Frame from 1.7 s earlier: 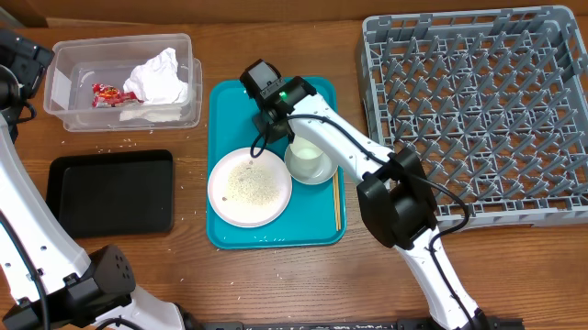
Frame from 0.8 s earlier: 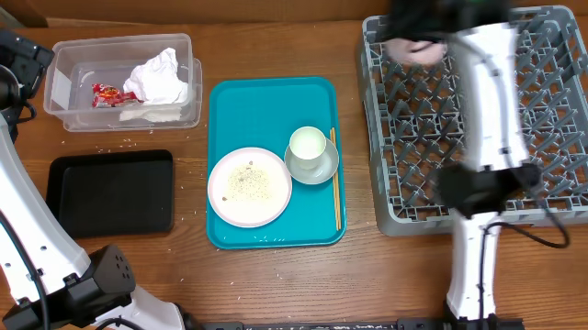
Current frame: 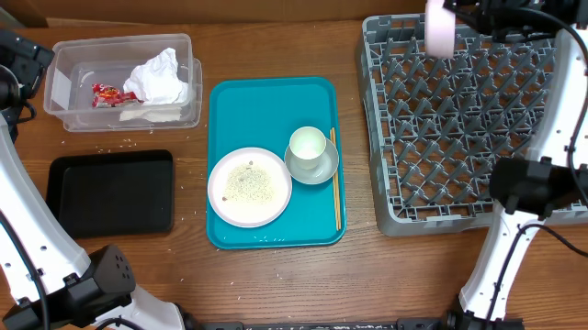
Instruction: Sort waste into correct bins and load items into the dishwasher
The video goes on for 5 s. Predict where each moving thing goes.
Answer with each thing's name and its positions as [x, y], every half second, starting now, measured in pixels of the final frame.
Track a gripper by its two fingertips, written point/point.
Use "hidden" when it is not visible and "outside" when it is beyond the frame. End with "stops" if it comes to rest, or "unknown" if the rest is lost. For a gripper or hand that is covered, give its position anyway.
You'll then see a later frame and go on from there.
pink bowl: [439, 28] [424, 46] [413, 61] [424, 82] [432, 93] stops
robot's right gripper: [444, 8]/[444, 8] [426, 26]/[426, 26] [420, 41]/[420, 41] [430, 55]/[432, 61] [484, 53]/[491, 63] [430, 66]/[431, 66] [438, 96]/[438, 96] [437, 70]/[440, 71] [314, 75]/[353, 78] [286, 146]/[334, 132] [282, 146]/[317, 135]

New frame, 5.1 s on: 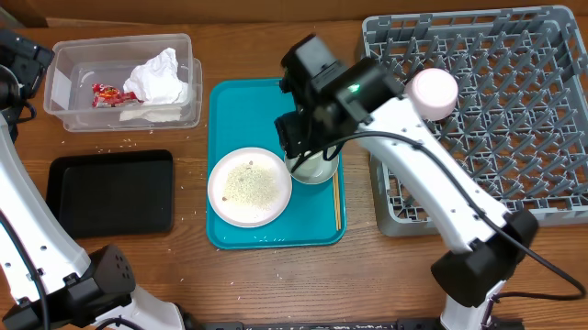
white cup: [308, 148] hidden hidden hidden [436, 88] [423, 120] [417, 125] [414, 128] [412, 132] [418, 136] [426, 140]
robot's right gripper: [286, 148]/[313, 139] [288, 155]/[305, 149] [302, 160]/[307, 158] [318, 121]/[318, 121] [424, 79]/[424, 79] [431, 109]/[431, 109] [429, 113]/[429, 113] [426, 114]/[426, 114] [420, 120]/[420, 120] [443, 122]/[448, 131] [474, 108]/[488, 122]

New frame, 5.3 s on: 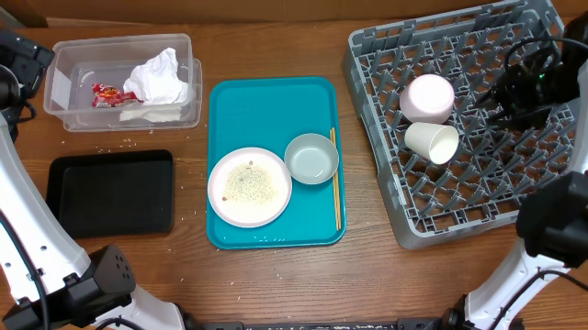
white cup: [432, 142] [432, 142] [432, 142] [432, 142] [446, 124] [441, 119] [421, 125] [419, 134] [430, 146] [441, 158] [441, 158]
robot's right gripper: [476, 106]/[489, 120] [450, 91]/[484, 113] [420, 139]/[444, 151] [420, 134]/[435, 140] [432, 129]/[432, 130] [439, 96]/[439, 96] [424, 117]/[424, 117] [441, 129]/[442, 133] [496, 118]/[502, 124] [407, 106]/[439, 113] [374, 137]/[402, 132]

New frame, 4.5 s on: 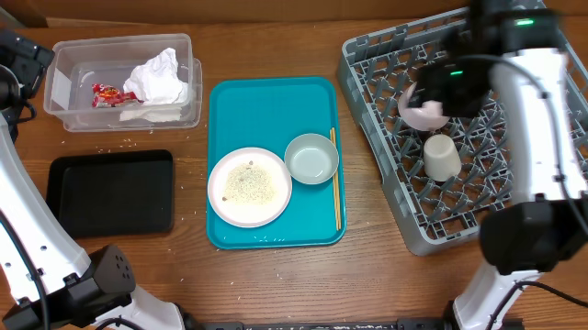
robot's right gripper: [407, 106]/[439, 113] [374, 137]/[402, 132] [369, 154]/[391, 149] [372, 141]/[381, 140] [365, 127]/[377, 129] [384, 87]/[397, 90] [367, 127]/[378, 126] [362, 150]/[371, 149] [378, 101]/[397, 98] [377, 147]/[391, 144] [373, 134]/[377, 133]

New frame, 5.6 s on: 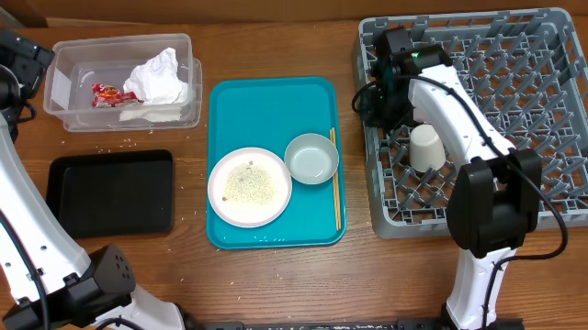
robot's right gripper: [367, 124]/[375, 125] [422, 96]/[427, 97] [445, 115]/[445, 115] [434, 130]/[434, 130] [435, 139]/[435, 139] [441, 142]/[441, 142] [436, 133]/[436, 133] [429, 143]/[429, 143] [457, 145]/[457, 145] [348, 124]/[377, 126] [271, 144]/[312, 127]

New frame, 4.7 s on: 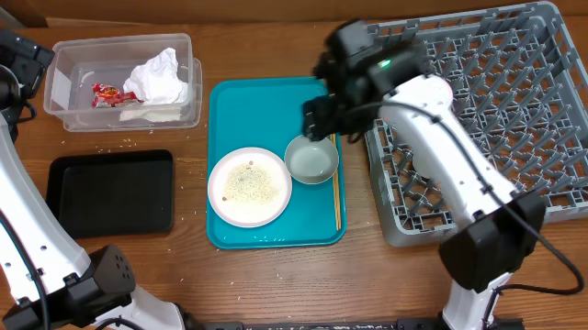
grey bowl: [311, 159] [311, 159] [311, 159] [312, 153] [314, 120] [358, 69] [441, 55] [481, 90] [473, 110] [482, 131] [484, 136]
wooden chopstick: [334, 180] [334, 180] [334, 180] [332, 179] [317, 178] [300, 178] [290, 179] stops
wooden chopstick: [337, 179] [337, 179] [337, 179] [335, 179] [324, 178] [312, 177] [304, 178] stops
robot's right gripper: [307, 134]/[341, 127] [266, 135]/[299, 122] [276, 148]/[295, 145] [285, 158]/[296, 157] [286, 139]/[286, 139] [343, 48]/[343, 48] [456, 39]/[456, 39] [497, 73]/[497, 73] [493, 93]/[493, 93] [546, 104]/[548, 120] [514, 79]/[528, 94]

